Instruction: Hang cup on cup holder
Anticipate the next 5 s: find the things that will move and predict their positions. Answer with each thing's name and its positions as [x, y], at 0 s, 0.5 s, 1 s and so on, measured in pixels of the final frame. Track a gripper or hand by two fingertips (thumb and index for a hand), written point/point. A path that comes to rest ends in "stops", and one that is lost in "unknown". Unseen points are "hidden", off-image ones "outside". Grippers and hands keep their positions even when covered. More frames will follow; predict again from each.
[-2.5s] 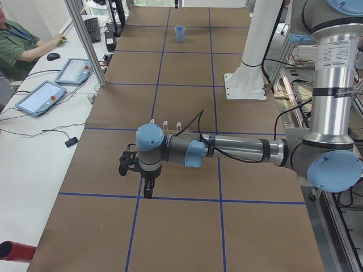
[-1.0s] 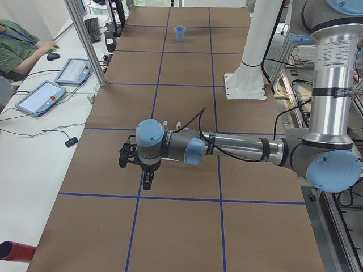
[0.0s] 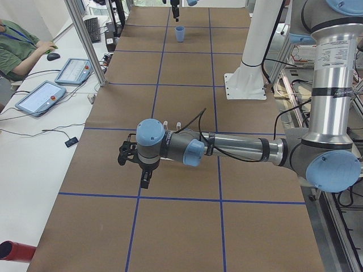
light blue cup: [180, 33] [180, 33] [181, 33] [181, 33] [177, 31] [172, 29] [169, 25] [174, 18] [179, 11] [185, 11] [189, 13]
small green object: [52, 49] [53, 48] [54, 47] [56, 46] [70, 45] [76, 44] stops
human hand on the left: [53, 44]/[57, 47] [53, 44]/[58, 46] [53, 43]/[58, 46] [54, 43]/[59, 45] [53, 44]/[59, 47] [48, 44]/[53, 47] [41, 43]/[46, 47] outside outside outside outside
human hand on the right: [49, 48]/[54, 49] [49, 47]/[54, 48] [49, 47]/[55, 47] [49, 46]/[55, 46] [48, 47]/[53, 48] [45, 48]/[49, 49] [42, 48]/[45, 50] stops
robot's left gripper: [146, 184]/[151, 165] [146, 185]/[151, 165] [146, 185]/[152, 165] [146, 184]/[152, 165] [142, 176]/[146, 157] [133, 156]/[138, 138] [136, 125]/[140, 106] [150, 87]/[150, 68] [169, 57]/[167, 42] [182, 41]/[179, 28] [187, 36]/[184, 23]
robot's right gripper: [177, 22]/[175, 19] [181, 29]/[179, 26] [182, 30]/[180, 28] [180, 30]/[180, 30] [177, 28]/[177, 28] [169, 26]/[169, 26] [171, 26]/[171, 26] [177, 22]/[177, 23] [180, 15]/[180, 16] [186, 16]/[186, 17] [190, 20]/[190, 21]

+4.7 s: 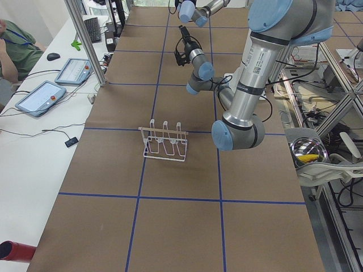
light blue cup: [187, 11] [190, 14] [193, 17] [195, 19] [194, 19] [194, 19] [191, 20] [187, 20] [178, 26] [156, 45] [137, 63]
robot's left gripper: [185, 38]/[182, 26] [188, 35]/[185, 22] [190, 33]/[187, 21] [192, 33]/[188, 21] [193, 33]/[190, 21] [194, 32]/[191, 21] [195, 32]/[192, 23] [192, 30]/[189, 20] [175, 37]/[173, 26] [156, 50]/[155, 38] [136, 65]/[137, 53]
robot's right gripper: [188, 18]/[188, 18] [191, 21]/[191, 22] [193, 24]/[193, 24] [195, 26]/[195, 26] [194, 26]/[194, 26] [194, 26]/[194, 28] [194, 19]/[193, 31] [190, 18]/[189, 31] [174, 19]/[172, 28] [154, 17]/[151, 18] [148, 14]/[146, 10]

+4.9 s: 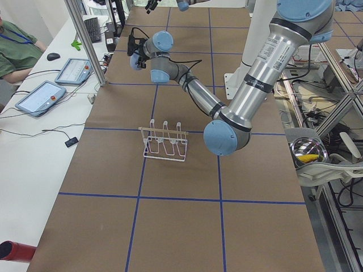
light blue cup: [137, 61] [137, 80] [137, 99] [140, 109] [144, 112] [148, 114] [150, 119] [152, 124] [153, 128] stops
robot's left gripper: [138, 63]/[139, 51] [126, 80]/[128, 69] [130, 103]/[133, 92] [138, 110]/[140, 99] [143, 112]/[145, 102] [146, 115]/[147, 104] [149, 120]/[150, 109] [156, 123]/[157, 113] [160, 121]/[160, 115] [160, 122]/[161, 112] [153, 134]/[157, 118]
robot's right gripper: [148, 14]/[146, 10] [152, 15]/[151, 10] [158, 12]/[159, 8] [161, 13]/[162, 9] [162, 13]/[163, 9] [162, 14]/[164, 10] [163, 13]/[164, 10] [163, 13]/[164, 10] [163, 13]/[164, 10] [163, 13]/[165, 10] [167, 11]/[168, 7]

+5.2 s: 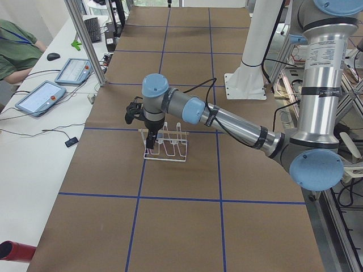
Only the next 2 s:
human hand on the left: outside outside [40, 52]/[43, 54] [55, 49]/[60, 48] [71, 45]/[78, 41]
robot's left gripper: [151, 148]/[156, 131] [157, 186]/[159, 166] [159, 201]/[161, 181] [159, 204]/[161, 182] [159, 205]/[161, 184]
robot's right gripper: [170, 8]/[171, 4] [175, 6]/[176, 1] stops

